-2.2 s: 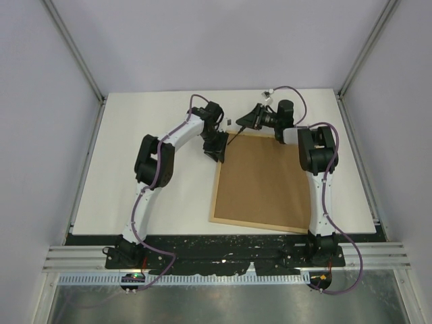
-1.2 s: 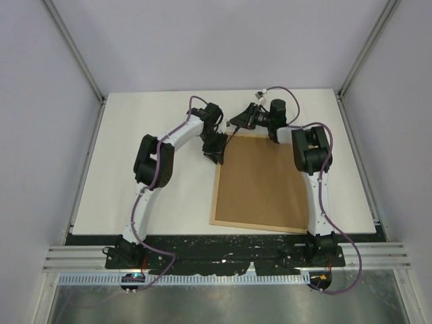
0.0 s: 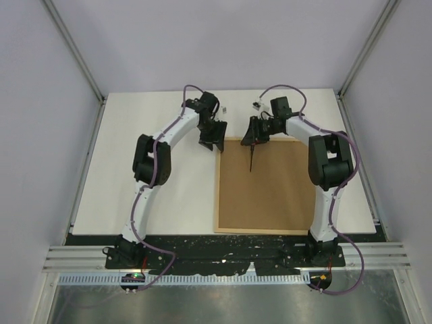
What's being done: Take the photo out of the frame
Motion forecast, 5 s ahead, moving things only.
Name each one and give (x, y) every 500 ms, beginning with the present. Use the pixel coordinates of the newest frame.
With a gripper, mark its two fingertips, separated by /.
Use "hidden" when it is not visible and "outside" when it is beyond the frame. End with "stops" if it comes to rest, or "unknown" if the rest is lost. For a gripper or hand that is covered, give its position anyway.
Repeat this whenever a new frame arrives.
red-handled screwdriver: (252, 148) (246, 175) (247, 196) (244, 210) (245, 222) (249, 201) (253, 205) (244, 226) (241, 219) (250, 213) (259, 209)
robot's left gripper: (214, 150)/(223, 151) (216, 157)/(226, 158) (216, 157)/(225, 158) (215, 157)/(224, 159) (213, 158)/(222, 160) (212, 159)/(222, 160) (212, 159)/(222, 160) (212, 159)/(222, 160) (213, 159)/(222, 160) (215, 159)/(222, 160) (219, 158)/(220, 158)
robot's right gripper: (241, 144)/(244, 145) (233, 172)/(236, 171) (230, 199)/(232, 197) (230, 216)/(232, 213) (232, 232)/(233, 229) (232, 223)/(233, 220) (238, 208)/(238, 205) (232, 238)/(232, 234) (228, 231)/(228, 228) (242, 194)/(241, 192) (245, 206)/(244, 204)

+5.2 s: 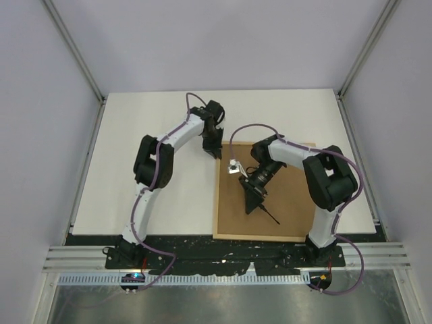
red-handled screwdriver: (263, 207) (257, 217) (256, 217) (257, 215) (259, 213) (259, 213) (258, 213) (259, 203) (257, 170) (248, 141) (240, 132)
robot's left gripper: (219, 158)/(220, 158) (217, 162)/(217, 162) (223, 157)/(229, 157) (222, 160)/(228, 160) (213, 153)/(221, 155) (213, 157)/(221, 159) (214, 157)/(221, 160) (215, 158)/(220, 160) (213, 158)/(217, 159) (213, 162)/(214, 162) (227, 156)/(229, 156)
robot's right gripper: (246, 213)/(246, 211) (241, 226)/(240, 224) (241, 224)/(240, 222) (241, 221)/(241, 218) (243, 217)/(242, 215) (243, 218)/(242, 216) (242, 218)/(242, 216) (242, 217)/(241, 215) (247, 161)/(248, 160) (234, 131)/(236, 131) (227, 123)/(229, 125)

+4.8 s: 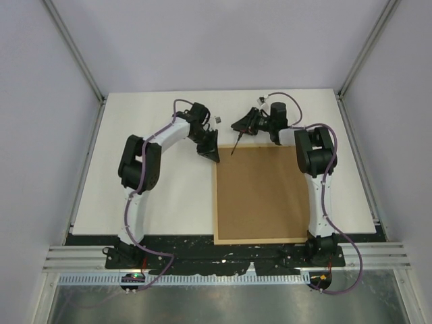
red-handled screwdriver: (241, 135) (240, 129) (243, 128) (244, 128) (244, 130) (241, 138) (238, 144) (238, 144) (238, 145) (239, 150) (240, 150)
robot's left gripper: (219, 161)/(219, 161) (232, 152)/(234, 151) (230, 150)/(234, 149) (237, 149)/(241, 149) (241, 155)/(241, 155) (232, 162)/(232, 163) (229, 170)/(229, 170) (231, 168)/(231, 169) (230, 170)/(230, 170) (212, 153)/(218, 154) (206, 159)/(214, 158)
robot's right gripper: (231, 127)/(233, 129) (229, 120)/(230, 122) (234, 118)/(235, 121) (233, 118)/(233, 121) (233, 120)/(233, 125) (233, 133)/(233, 133) (236, 150)/(236, 151) (237, 145)/(236, 147) (236, 146)/(235, 146) (241, 152)/(241, 153) (238, 149)/(239, 149)

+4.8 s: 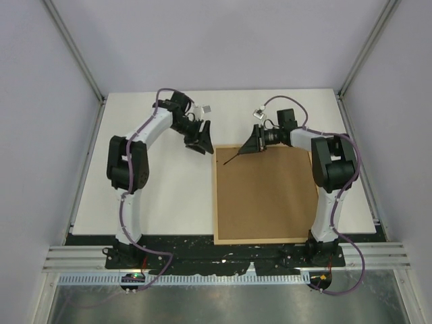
red-handled screwdriver: (242, 152) (239, 150) (238, 151) (237, 152) (236, 152) (233, 151) (224, 147) (235, 152) (238, 170) (239, 183) (238, 187)
robot's left gripper: (206, 153)/(213, 152) (206, 163)/(214, 161) (212, 167)/(218, 165) (213, 167)/(216, 166) (214, 166)/(215, 166) (214, 167)/(215, 166) (214, 167)/(215, 166) (213, 163)/(220, 162) (211, 159)/(220, 160) (214, 160)/(222, 162) (215, 160)/(219, 161)
robot's right gripper: (239, 152)/(240, 152) (237, 148)/(239, 149) (237, 150)/(238, 152) (235, 151)/(236, 153) (234, 152)/(235, 153) (232, 151)/(233, 152) (206, 149)/(209, 148) (225, 151)/(227, 150) (239, 177)/(241, 176) (229, 184)/(231, 182) (228, 188)/(229, 185)

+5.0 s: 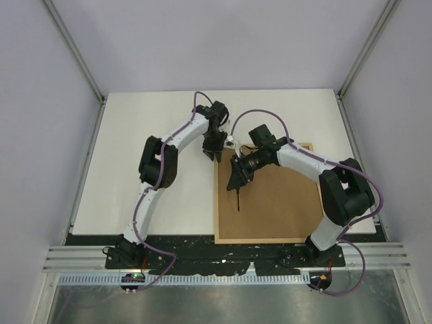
red-handled screwdriver: (238, 188) (244, 182) (258, 166) (273, 149) (320, 141) (326, 146) (318, 152) hidden hidden hidden (318, 152)
robot's left gripper: (215, 160)/(219, 161) (212, 161)/(216, 161) (206, 161)/(209, 160) (200, 149)/(208, 146) (202, 152)/(215, 153) (198, 156)/(211, 159) (193, 155)/(208, 159) (167, 142)/(188, 147) (141, 155)/(163, 160) (131, 171)/(153, 174) (131, 168)/(153, 172)
robot's right gripper: (228, 188)/(229, 186) (234, 182)/(235, 180) (242, 167)/(243, 167) (266, 145)/(268, 144) (313, 138)/(317, 137) (318, 150)/(322, 149) (311, 150)/(324, 148) (309, 148)/(324, 141) (252, 185)/(256, 163) (239, 229)/(235, 211) (235, 243)/(231, 227)

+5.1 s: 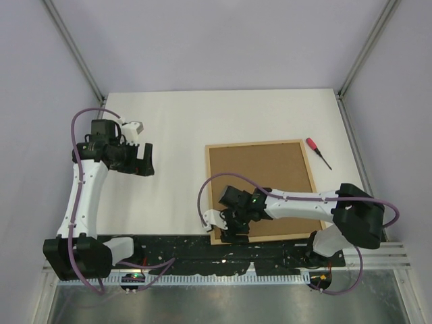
wooden picture frame: (262, 190) (262, 190) (261, 188) (265, 173) (264, 167) (264, 164) (265, 161) (266, 158) (266, 153) (266, 151) (270, 152)
robot's left gripper: (131, 168)/(153, 172) (131, 167)/(153, 171) (139, 162)/(159, 168) (163, 145)/(173, 162) (188, 149)/(188, 174) (208, 160)/(204, 183) (217, 168)/(213, 186) (220, 165)/(219, 171) (220, 160)/(220, 166) stops
robot's right gripper: (234, 244)/(230, 228) (229, 243)/(226, 231) (225, 237)/(224, 235) (225, 212)/(224, 209) (221, 195)/(221, 193) (221, 188)/(221, 186) (221, 186)/(221, 184) (224, 178)/(224, 176) (224, 178)/(222, 162) (241, 181)/(240, 159) (247, 172)/(246, 157)

